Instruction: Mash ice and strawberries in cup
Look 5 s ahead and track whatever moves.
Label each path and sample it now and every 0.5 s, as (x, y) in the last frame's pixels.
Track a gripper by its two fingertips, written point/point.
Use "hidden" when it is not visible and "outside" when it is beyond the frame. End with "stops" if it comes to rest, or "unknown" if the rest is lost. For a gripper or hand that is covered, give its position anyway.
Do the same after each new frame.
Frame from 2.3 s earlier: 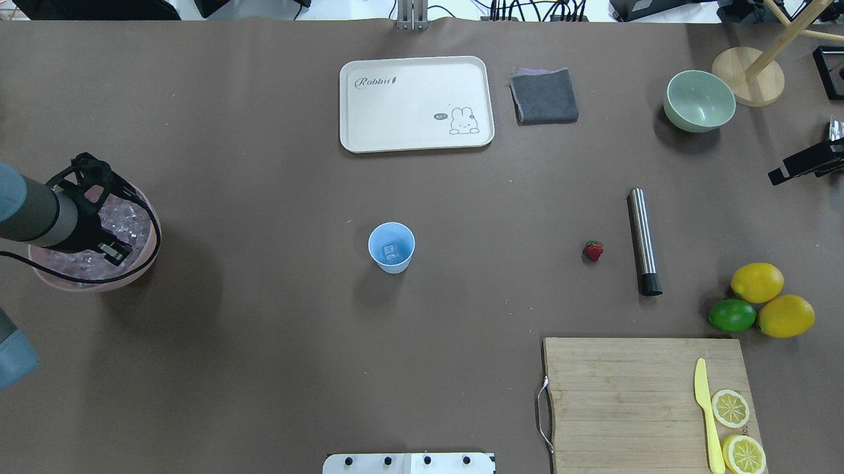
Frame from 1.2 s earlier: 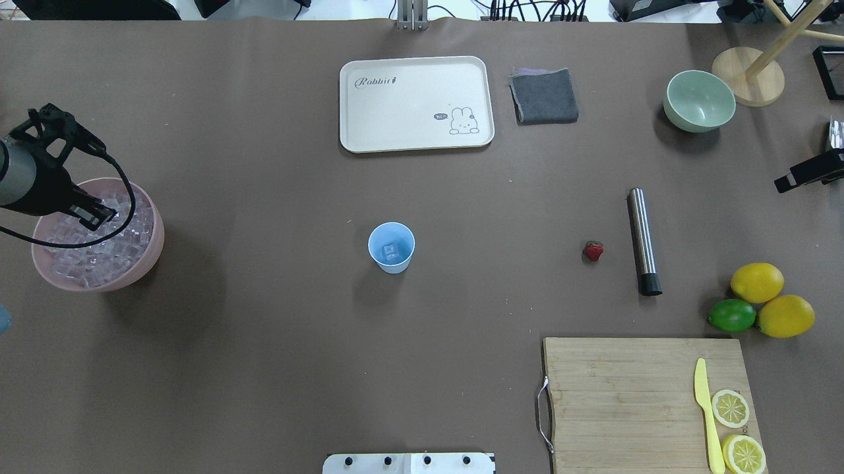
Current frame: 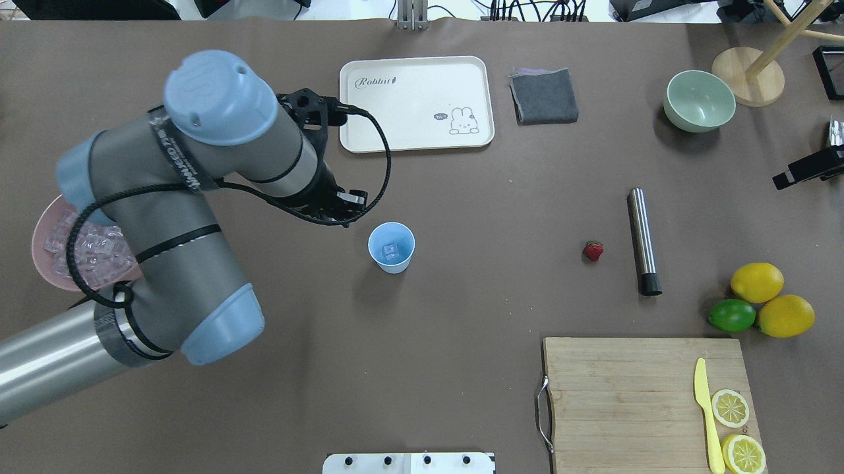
clear ice cube: (360, 211) (395, 223) (394, 249) stops
red strawberry: (593, 250) (593, 250) (593, 250) (593, 250) (593, 250) (593, 250) (593, 250) (593, 250) (592, 250) (570, 238) (503, 221)
robot's left gripper: (329, 219)/(344, 220) (369, 230)/(383, 233) (371, 234)/(399, 238) (320, 189)/(374, 193) (222, 158)/(276, 163) (160, 153)/(215, 158) (150, 151)/(206, 157) (147, 152)/(204, 158) (147, 152)/(204, 158) (147, 152)/(203, 158) (93, 140)/(149, 153)
robot's right gripper: (777, 186)/(818, 178) (777, 186)/(817, 177) (774, 183)/(815, 175) (731, 170)/(773, 167) (635, 187)/(680, 185) (585, 234)/(630, 228) (578, 255)/(616, 248) (573, 255)/(608, 248) (579, 254)/(601, 250) (564, 242)/(580, 239) (496, 214)/(513, 214)

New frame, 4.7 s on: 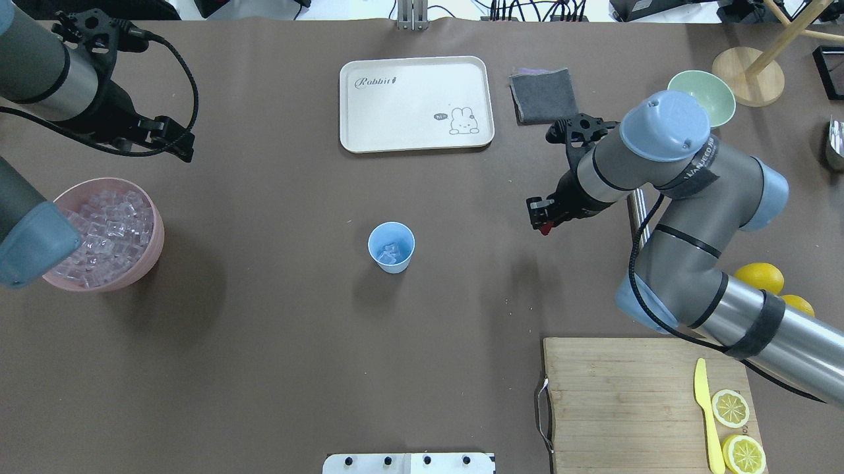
red strawberry: (545, 225) (465, 218) (431, 229) (401, 241) (389, 245) stops
robot's left gripper: (132, 147)/(188, 156) (53, 135)/(110, 150) (4, 133)/(58, 151) outside/(52, 151) outside/(52, 151) outside/(28, 140) outside outside outside outside outside
robot's right gripper: (534, 227)/(550, 225) (460, 213)/(477, 213) (398, 236)/(417, 235) (379, 247)/(398, 246) (371, 243)/(394, 242) (391, 207)/(444, 207) (515, 173)/(564, 172) (600, 168)/(647, 168) (623, 185)/(668, 185) (618, 199)/(660, 200) (619, 209)/(652, 210)

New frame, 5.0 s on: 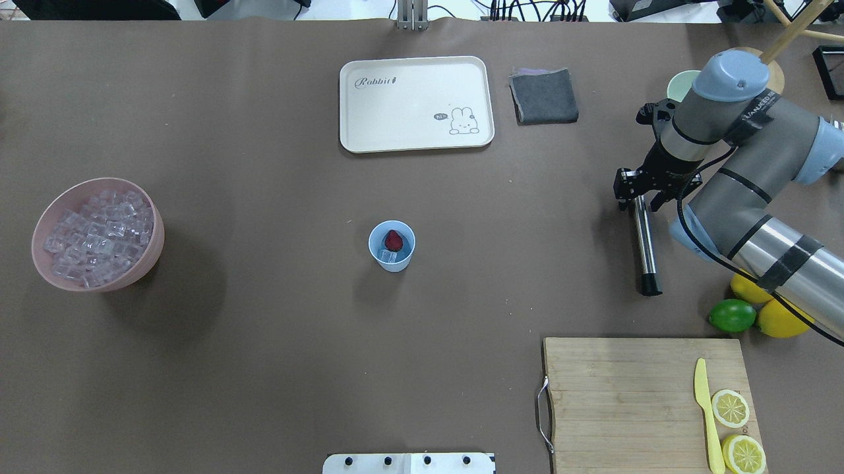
steel muddler with black tip: (644, 242) (641, 237) (618, 212) (578, 189) (485, 204) (407, 212) (385, 191) (387, 196) (392, 200) (385, 197) (384, 178)
robot's right gripper: (619, 209)/(652, 210) (623, 209)/(637, 209) (614, 179)/(627, 179) (563, 144)/(577, 144) (457, 157)/(473, 155) (382, 171)/(400, 168) (372, 149)/(389, 145) (371, 154)/(388, 150) (378, 163)/(395, 159) (373, 162)/(389, 157) (368, 139)/(386, 133)

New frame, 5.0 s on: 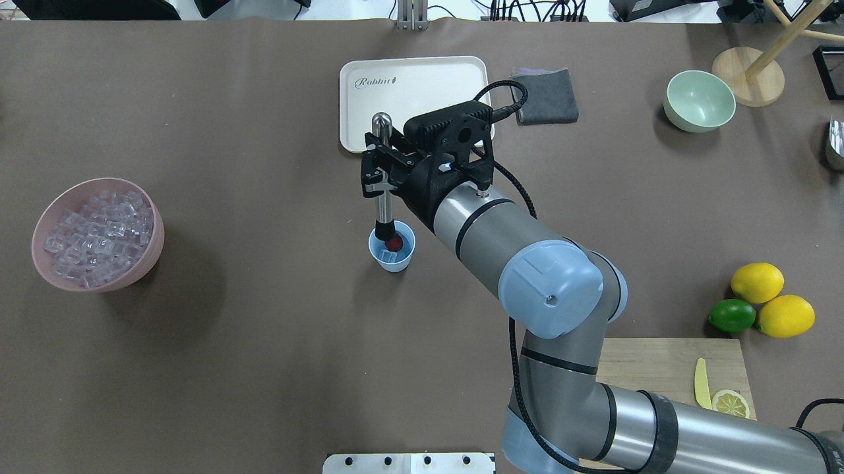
steel muddler with black tip: (384, 178) (389, 191) (390, 199) (387, 199) (414, 170) (489, 146) (577, 176) (665, 206) (690, 221) (691, 227) (691, 231)
robot's right gripper: (368, 139)/(386, 133) (375, 152)/(392, 147) (374, 162)/(390, 157) (371, 163)/(387, 158) (391, 127)/(408, 122) (481, 100)/(497, 96) (590, 134)/(604, 134) (651, 169)/(665, 170) (675, 188)/(689, 189) (676, 197)/(690, 199) (667, 197)/(698, 200)

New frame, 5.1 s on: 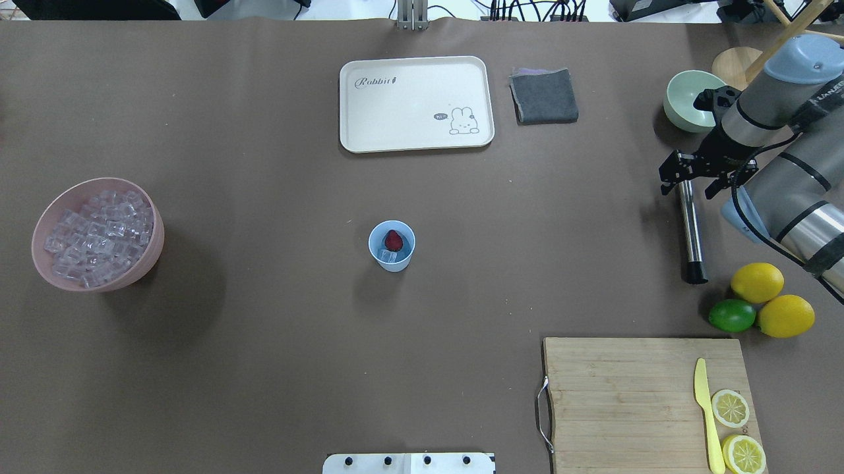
robot's right gripper: (664, 195)/(701, 198) (680, 167)/(725, 172) (751, 158)/(794, 159) outside outside outside outside outside outside outside outside

